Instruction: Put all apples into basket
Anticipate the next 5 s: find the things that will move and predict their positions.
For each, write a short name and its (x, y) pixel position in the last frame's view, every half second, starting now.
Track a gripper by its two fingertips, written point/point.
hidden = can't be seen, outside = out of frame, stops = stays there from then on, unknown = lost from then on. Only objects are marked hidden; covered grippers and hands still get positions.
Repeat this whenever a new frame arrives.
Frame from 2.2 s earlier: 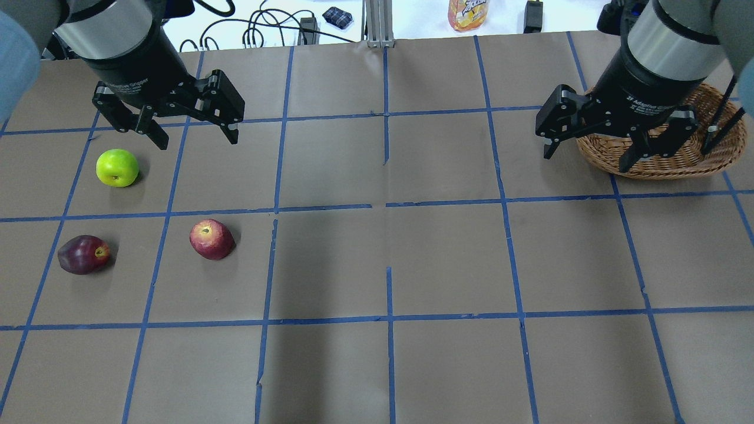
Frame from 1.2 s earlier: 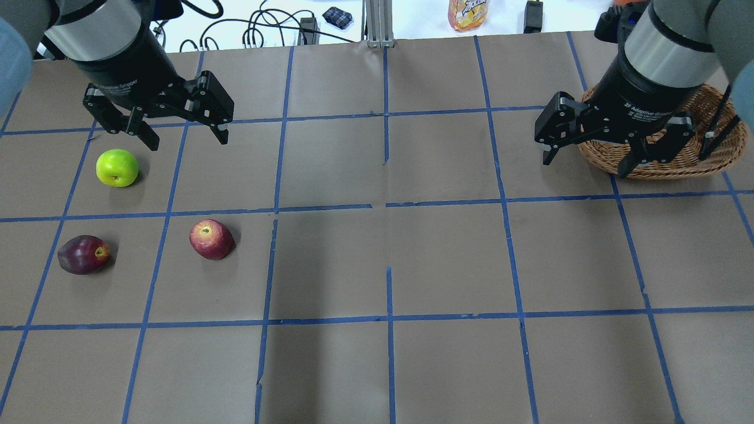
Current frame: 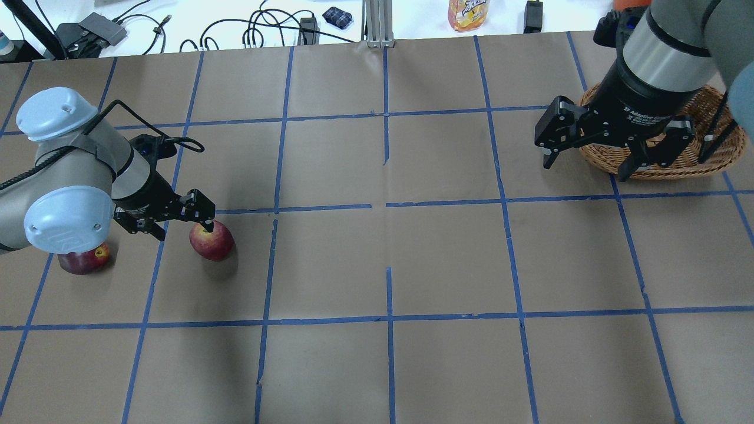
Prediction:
red apple: (212, 239) (212, 239) (212, 240) (226, 231) (252, 212) (292, 205) (340, 206) (382, 206) stops
robot's left gripper: (166, 236)/(211, 228) (179, 230)/(221, 221) (189, 234)/(228, 225) (195, 246)/(232, 237) (213, 235)/(246, 224) (313, 192)/(344, 175) (356, 208)/(386, 192) (361, 209)/(395, 191) (301, 185)/(341, 166) (143, 196)/(189, 189) (32, 256)/(69, 255)
robot's right gripper: (548, 164)/(616, 175) (551, 165)/(619, 174) (551, 165)/(619, 174) (551, 165)/(619, 174) (551, 165)/(619, 174) (551, 164)/(620, 173) (557, 168)/(624, 178) (572, 167)/(637, 180) (539, 161)/(597, 177) (452, 159)/(500, 179) (395, 168)/(433, 192)

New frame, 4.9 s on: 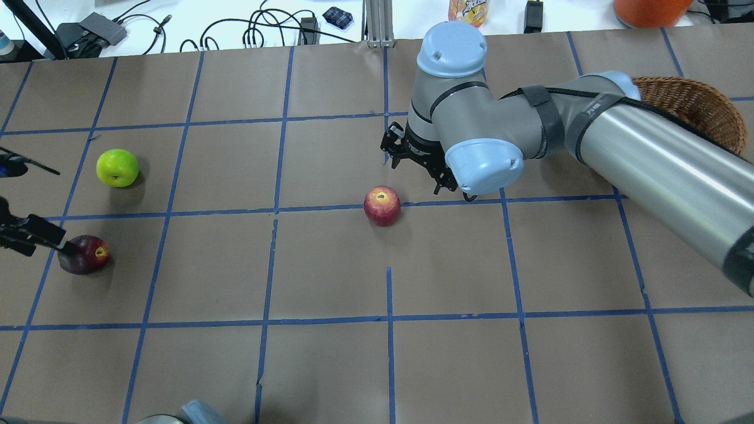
red apple: (382, 206) (381, 205) (380, 204) (382, 200) (419, 174) (510, 140) (614, 127) (643, 123) (662, 125) (661, 133) (659, 131)
dark purple apple: (85, 254) (85, 254) (85, 254) (85, 254) (84, 254) (85, 254) (90, 255) (92, 256) (90, 257) (82, 254) (124, 222)
robot's left gripper: (39, 250)/(76, 249) (22, 273)/(57, 270) (35, 260)/(70, 256) (49, 256)/(81, 250) (63, 258)/(93, 251) (63, 250)/(94, 243) (73, 246)/(104, 240) (79, 251)/(109, 245) (84, 255)/(113, 250) (65, 254)/(97, 251) (102, 221)/(139, 215)
robot's right gripper: (398, 167)/(437, 190) (371, 183)/(405, 207) (365, 192)/(397, 215) (370, 192)/(397, 210) (394, 165)/(424, 182) (495, 130)/(532, 140) (602, 122)/(642, 124) (627, 111)/(665, 111) (648, 124)/(685, 124) (643, 132)/(678, 132) (641, 128)/(682, 128)

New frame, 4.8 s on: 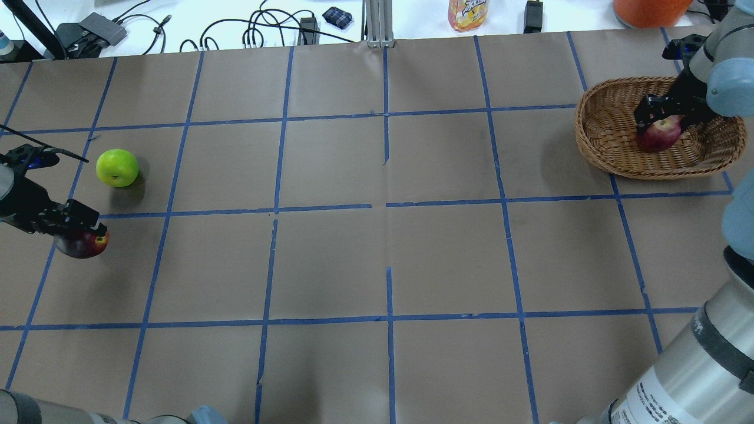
dark purple apple: (82, 239) (193, 195) (276, 191) (355, 191) (381, 190) stops
robot's left gripper: (71, 237)/(105, 233) (178, 196)/(217, 185) (296, 180)/(332, 161) (354, 192)/(388, 171) (364, 189)/(400, 169) (292, 148)/(332, 131) (159, 147)/(203, 139) (44, 163)/(89, 164) (24, 157)/(67, 156) (56, 156)/(95, 151) (75, 158)/(114, 151)
robot's right gripper: (641, 130)/(677, 130) (644, 119)/(689, 119) (614, 108)/(663, 109) (549, 116)/(597, 120) (517, 127)/(565, 134) (502, 124)/(548, 137) (453, 129)/(490, 153) (409, 148)/(436, 178) (385, 158)/(406, 190) (379, 166)/(399, 198) (377, 177)/(397, 208)

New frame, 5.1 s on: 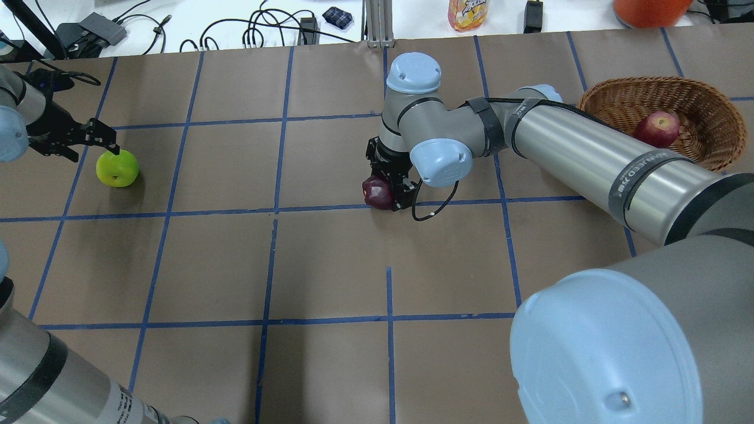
dark purple apple: (383, 191) (381, 180) (452, 143) (560, 123) (666, 124) (738, 121) (726, 125) (711, 134) (706, 140) stops
green apple: (118, 167) (116, 167) (114, 167) (148, 158) (213, 144) (296, 136) (376, 164) (395, 173) (402, 168) (411, 163) (408, 163)
robot's left gripper: (78, 158)/(116, 151) (90, 167)/(127, 160) (96, 167)/(132, 160) (102, 161)/(133, 156) (146, 141)/(179, 135) (277, 135)/(311, 123) (357, 163)/(390, 149) (370, 165)/(407, 150) (308, 115)/(353, 102) (168, 96)/(222, 87) (153, 99)/(212, 92)
robot's right gripper: (377, 179)/(397, 209) (371, 176)/(390, 204) (433, 126)/(459, 155) (559, 115)/(599, 134) (677, 126)/(725, 132) (718, 121)/outside (705, 127)/(745, 123) (697, 124)/(739, 119) (683, 108)/(728, 101) (583, 90)/(631, 92) (486, 94)/(531, 105)

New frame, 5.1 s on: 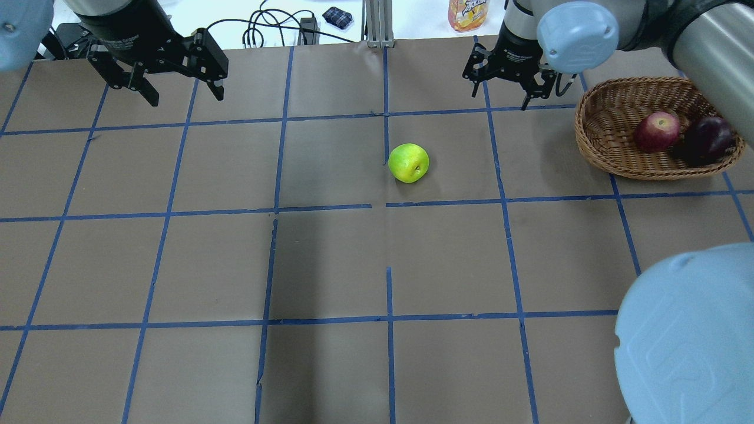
green apple: (408, 163) (404, 165) (404, 165) (404, 165) (404, 165) (402, 165) (434, 155) (504, 134) (573, 114) (622, 111) (628, 127)
robot's left gripper: (159, 102)/(219, 96) (141, 117)/(203, 110) (129, 129)/(194, 122) (129, 152)/(194, 143) (130, 153)/(194, 144) (140, 169)/(203, 159) (141, 163)/(203, 153) (143, 158)/(205, 149) (151, 160)/(213, 152) (156, 159)/(216, 151) (156, 156)/(217, 149)
robot's right gripper: (476, 95)/(520, 107) (434, 99)/(468, 122) (408, 114)/(436, 141) (400, 129)/(427, 156) (399, 141)/(424, 168) (393, 154)/(418, 178) (392, 151)/(415, 173) (443, 109)/(471, 131) (552, 97)/(590, 112) (603, 110)/(644, 121) (608, 121)/(649, 131)

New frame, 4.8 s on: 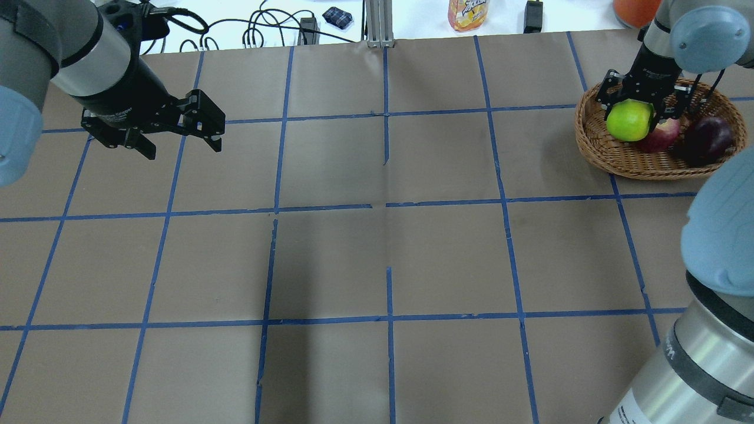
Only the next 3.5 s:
green apple: (630, 120) (625, 139) (621, 144) stops
robot's left gripper: (157, 154)/(218, 147) (154, 161)/(215, 154) (155, 160)/(215, 153) (151, 146)/(211, 139) (159, 140)/(217, 132) stops
robot's right gripper: (608, 119)/(649, 129) (609, 115)/(655, 126) (589, 87)/(643, 94) (521, 94)/(581, 97) (511, 150)/(573, 150) (525, 154)/(587, 155) (537, 157)/(602, 158) (536, 158)/(601, 159)

